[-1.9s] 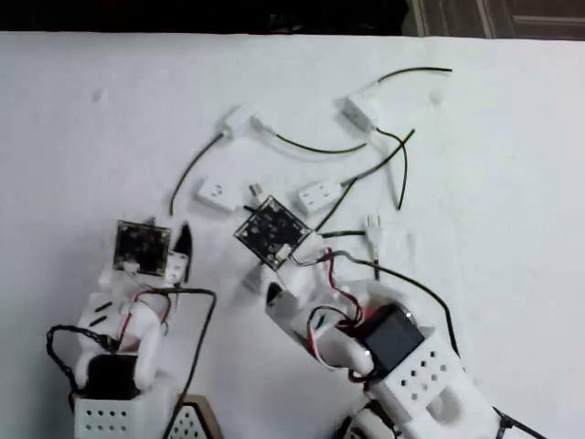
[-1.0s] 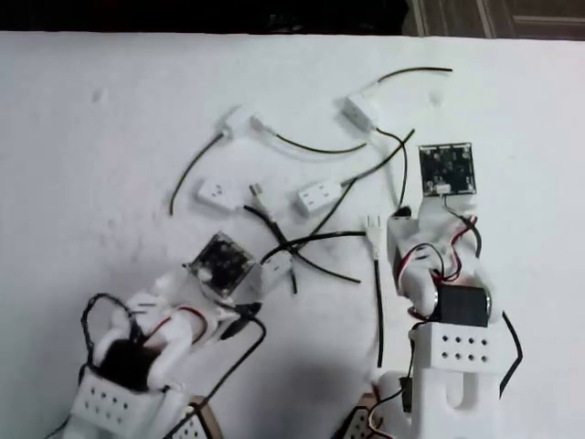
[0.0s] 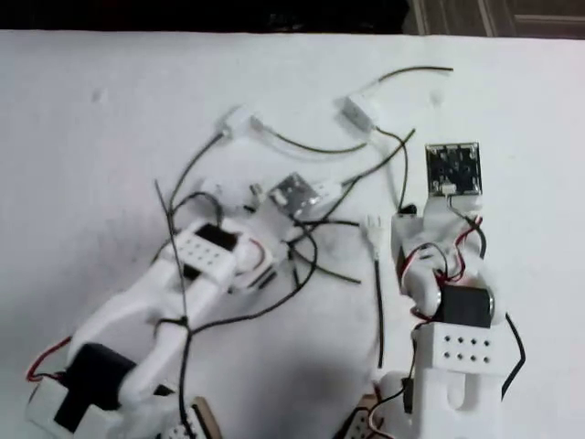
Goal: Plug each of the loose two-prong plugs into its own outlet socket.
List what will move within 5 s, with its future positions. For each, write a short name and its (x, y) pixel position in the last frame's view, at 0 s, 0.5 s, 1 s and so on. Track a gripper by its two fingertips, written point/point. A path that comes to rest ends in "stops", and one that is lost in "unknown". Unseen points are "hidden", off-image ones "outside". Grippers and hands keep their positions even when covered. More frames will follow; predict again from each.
white outlet socket with black cord: (269, 262) hidden hidden hidden hidden hidden (182, 150) stops
white outlet socket with black cord: (319, 196) (312, 184) (304, 173) (303, 171) (303, 171) (303, 171) (303, 171) (304, 174) (314, 185) (317, 189) (318, 191)
left gripper: (257, 253)/(277, 273) (233, 200)/(253, 216) (209, 147)/(230, 160) (199, 129)/(222, 139) (195, 125)/(233, 139) (235, 138)/(272, 154) (270, 146)/(302, 160) (277, 153)/(307, 170) (292, 172)/(320, 195) (299, 177)/(324, 201) (304, 177)/(325, 202)

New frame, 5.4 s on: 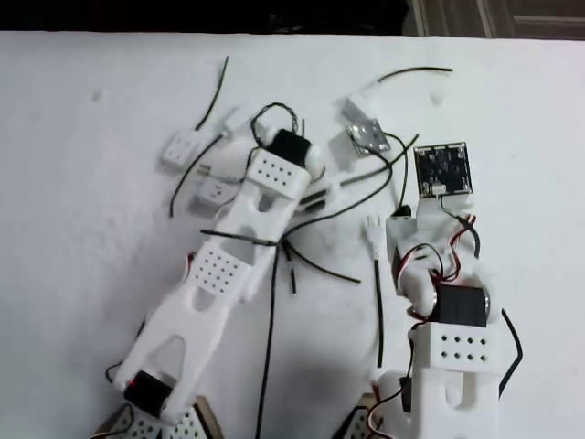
white outlet socket with black cord: (318, 192) (309, 180) (273, 171) (229, 206) (226, 253) (223, 301) (222, 310) stops
white outlet socket with inserted plug: (361, 111) (360, 109) (344, 115) (323, 129) (320, 135) (316, 140) stops
left gripper: (308, 177)/(325, 202) (305, 169)/(320, 192) (271, 166)/(289, 189) (225, 200)/(246, 223) (217, 236)/(242, 258) (208, 272)/(238, 294) (180, 271)/(217, 284) (146, 261)/(192, 264) (113, 251)/(168, 243) (106, 249)/(163, 239) (107, 250)/(164, 241)
right gripper: (399, 207)/(409, 205) (399, 207)/(409, 205) (399, 207)/(409, 205) (398, 207)/(408, 205) (395, 209)/(405, 206) (391, 210)/(401, 207) (360, 225)/(370, 217) (322, 243)/(333, 228) (284, 262)/(295, 239) (280, 262)/(293, 239) (305, 256)/(316, 236)

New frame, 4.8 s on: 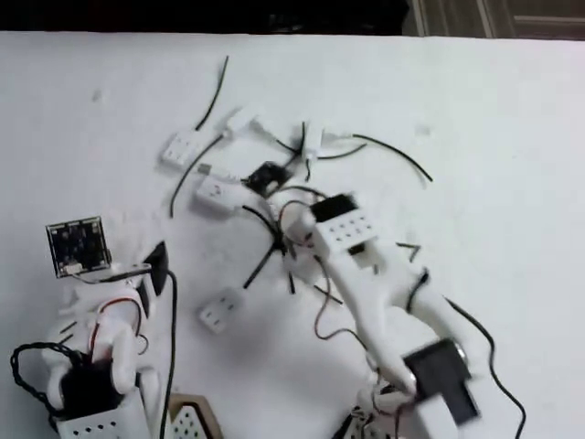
white two-prong plug with black cord: (271, 201) (271, 199) (271, 199) (273, 202) hidden (324, 263) (324, 263) (323, 259) hidden hidden hidden
right gripper: (288, 254)/(300, 232) (330, 259)/(341, 241) (301, 287)/(314, 262) (289, 297)/(303, 273) (312, 292)/(324, 275) (344, 290)/(355, 279) (356, 290)/(367, 280) (338, 273)/(350, 262) (308, 264)/(321, 251) (303, 259)/(316, 245) (309, 244)/(322, 232)

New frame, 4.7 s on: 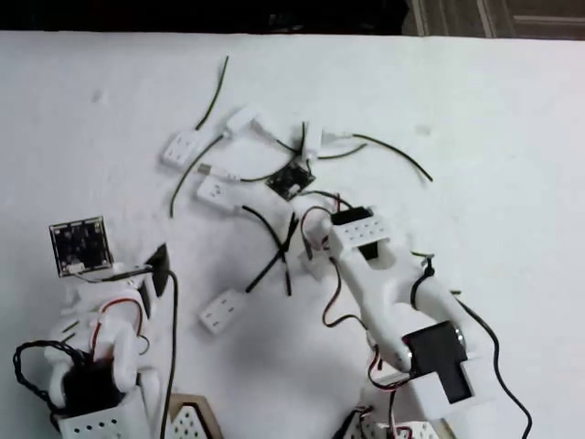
white two-prong plug with black cord: hidden hidden hidden (342, 207) (341, 213) (341, 219) (341, 219) (341, 219) (339, 216) stops
right gripper: (307, 255)/(320, 241) (311, 237)/(324, 225) (308, 219)/(324, 213) (335, 207)/(352, 210) (352, 201)/(369, 214) (357, 204)/(377, 215) (351, 217)/(369, 205) (337, 228)/(344, 202) (330, 226)/(336, 203) (329, 226)/(334, 206) (325, 226)/(330, 209)

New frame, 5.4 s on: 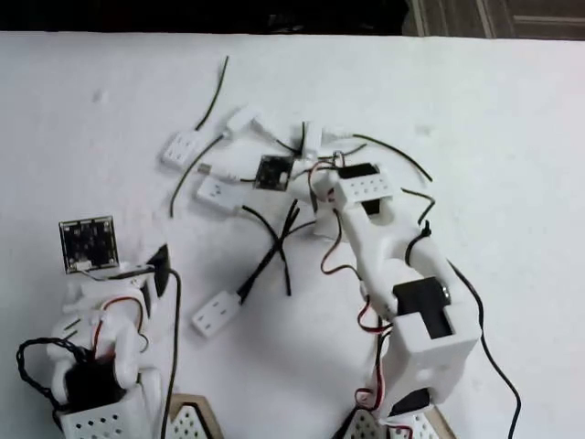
white two-prong plug with black cord: (333, 220) (332, 230) (323, 253) (314, 276) (317, 275) (329, 277) (333, 275) (342, 260) hidden (242, 274) hidden
left gripper: (111, 249)/(166, 243) (111, 249)/(166, 243) (111, 249)/(166, 243) (111, 249)/(166, 243) (111, 249)/(166, 243) (111, 249)/(166, 243) (111, 249)/(166, 243) (109, 241)/(165, 232) (128, 227)/(184, 219) (143, 228)/(198, 223) (99, 236)/(153, 220)
right gripper: (321, 227)/(325, 211) (317, 232)/(324, 215) (306, 253)/(316, 234) (296, 275)/(308, 252) (301, 275)/(315, 255) (318, 277)/(330, 261) (323, 276)/(335, 263) (321, 252)/(333, 242) (272, 250)/(285, 241) (223, 273)/(236, 263) (217, 289)/(229, 277)

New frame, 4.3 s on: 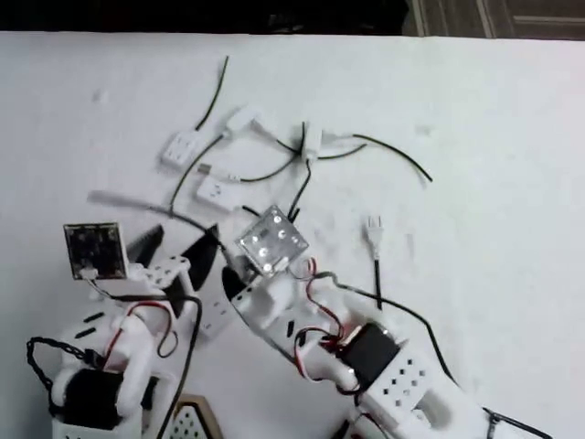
white outlet socket with black cord: (216, 315) (218, 313) (220, 310) (222, 308) (225, 307) (228, 305) (225, 302) (225, 300) (235, 289) hidden hidden
left gripper: (161, 225)/(217, 224) (117, 233)/(171, 221) (73, 240)/(125, 218) (46, 245)/(98, 216) stops
right gripper: (226, 267)/(239, 258) (220, 283)/(232, 272) (214, 298)/(225, 285) (207, 308)/(219, 295) (200, 310)/(212, 297) (193, 312)/(205, 299) (188, 319)/(200, 306) (195, 316)/(206, 303) (207, 302)/(218, 289) (214, 306)/(225, 294) (227, 311)/(238, 299)

